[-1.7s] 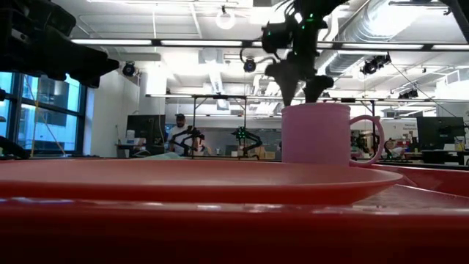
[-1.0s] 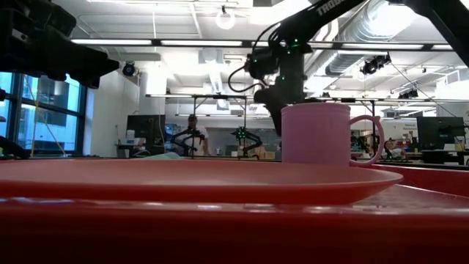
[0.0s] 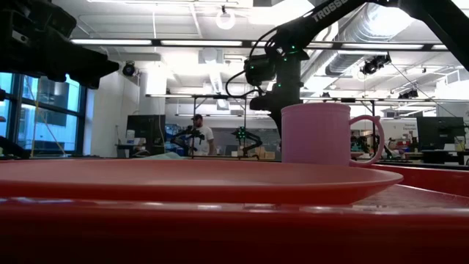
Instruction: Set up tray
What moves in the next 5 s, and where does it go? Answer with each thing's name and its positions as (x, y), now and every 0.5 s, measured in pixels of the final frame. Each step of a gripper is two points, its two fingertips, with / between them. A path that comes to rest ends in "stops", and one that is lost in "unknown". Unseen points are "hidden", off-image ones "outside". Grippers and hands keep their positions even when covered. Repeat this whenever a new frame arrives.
gray bowl: hidden hidden hidden (280, 98) (254, 60) (234, 25) (234, 8) (232, 42) (230, 76) (225, 98) (214, 102)
robot's right gripper: (285, 144)/(287, 144) (286, 144)/(286, 144) (288, 130)/(288, 130) (264, 79)/(264, 79) (241, 31)/(241, 31) outside outside (196, 31)/(196, 31) (171, 12)/(171, 12) (182, 35)/(182, 35) (152, 44)/(152, 44)

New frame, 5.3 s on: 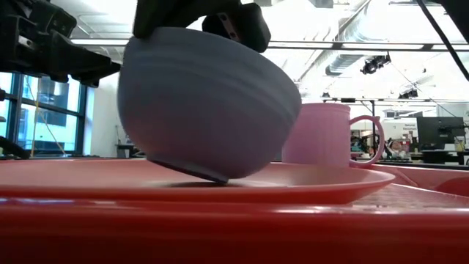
gray bowl: (208, 104) (181, 113) (172, 116) stops
robot's left gripper: (121, 66)/(109, 60) (121, 66)/(108, 60) (121, 66)/(108, 60) (121, 64)/(109, 58) (120, 8)/(113, 4) outside outside (130, 19)/(124, 25) (144, 60)/(140, 62) (141, 103)/(141, 100) (129, 136)/(131, 133)
robot's right gripper: (142, 38)/(143, 40) (123, 24)/(155, 57) outside/(133, 40) (161, 60)/(181, 73) (195, 40)/(210, 49) (261, 7)/(274, 13) (337, 4)/(351, 12) (369, 62)/(382, 73) (363, 61)/(376, 76) (359, 54)/(370, 70) (357, 51)/(368, 68)

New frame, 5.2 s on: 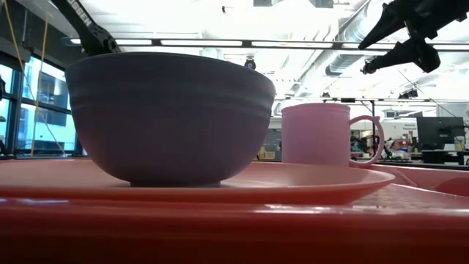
robot's left gripper: (129, 137)/(132, 135) (125, 147)/(128, 148) (131, 158)/(133, 158) (130, 168)/(132, 168) (136, 169)/(136, 169) (151, 154)/(151, 154) (157, 155)/(157, 154) (161, 151)/(159, 151) (160, 165)/(153, 165) (155, 177)/(149, 175) (154, 175)/(154, 174)
robot's right gripper: (357, 51)/(367, 68) (353, 43)/(362, 60) (352, 40)/(360, 58) (350, 33)/(358, 54) (346, 25)/(354, 46) stops

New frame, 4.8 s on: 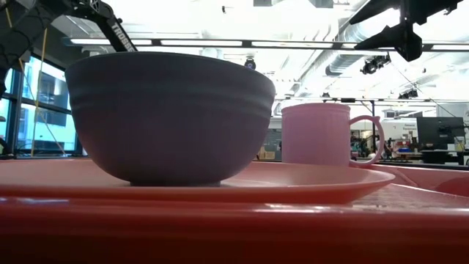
folded green cloth: hidden hidden hidden (157, 59) (139, 49) (120, 63) (84, 64) (48, 76) (33, 109) (22, 136) (24, 140)
robot's left gripper: (154, 176)/(153, 176) (167, 154)/(166, 154) (179, 101)/(179, 101) (166, 46)/(166, 45) (141, 19)/(141, 18) (136, 42)/(136, 41) (101, 37)/(101, 36) (79, 47)/(79, 47) (69, 75)/(68, 75) (16, 95)/(16, 94) (18, 117)/(18, 116)
robot's right gripper: (348, 25)/(354, 46) (348, 25)/(354, 46) (348, 25)/(354, 46) (349, 25)/(353, 45) (349, 24)/(353, 45) (350, 23)/(354, 44) (351, 21)/(354, 44) (350, 19)/(354, 42) outside/(351, 26) outside/(355, 24) outside/(356, 22)

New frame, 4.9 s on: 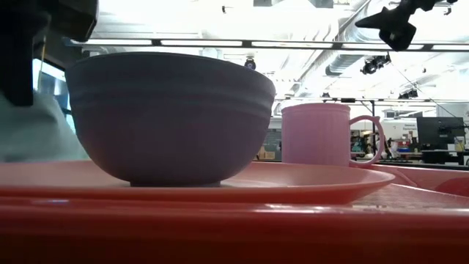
folded green cloth: (26, 138) (16, 147) (14, 146) (11, 145) (9, 145) (10, 149) (16, 154) (21, 160) (26, 164) stops
robot's left gripper: (22, 106)/(22, 105) outside (19, 91)/(16, 83) outside (9, 119)/outside outside (0, 119)/outside (104, 44)/(115, 28) (116, 34)/(121, 26) (112, 17)/(113, 11) (109, 6)/outside
robot's right gripper: outside/(356, 22) outside/(357, 23) outside/(358, 28) (363, 1)/(357, 29) (364, 2)/(358, 30) (364, 2)/(358, 30) (366, 8)/(360, 36) (355, 6)/(351, 36) outside/(351, 17) (369, 21)/(379, 49) (383, 24)/(409, 72)

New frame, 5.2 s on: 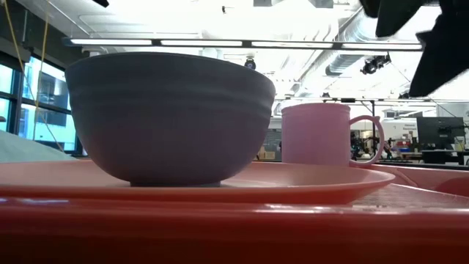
gray bowl: (171, 117) (171, 117) (171, 117) (171, 117) (168, 116) (166, 114) (191, 89) (231, 78) (254, 110) (274, 113) (278, 113)
folded green cloth: (26, 164) (26, 164) (26, 164) (26, 164) (26, 165) (27, 167) (32, 168) stops
red plate: (177, 182) (177, 182) (177, 182) (177, 182) (174, 182) (173, 181) (200, 152) (248, 136) (281, 178) (296, 180) (301, 180)
robot's right gripper: (381, 41)/(412, 92) (345, 101)/(382, 143) (340, 138)/(377, 171) (317, 154)/(352, 187) (324, 163)/(340, 179) (332, 173)/(336, 176) (349, 186)/(349, 186) (353, 180)/(353, 180) (370, 145)/(370, 145) (385, 151)/(385, 151) (387, 151)/(387, 151)

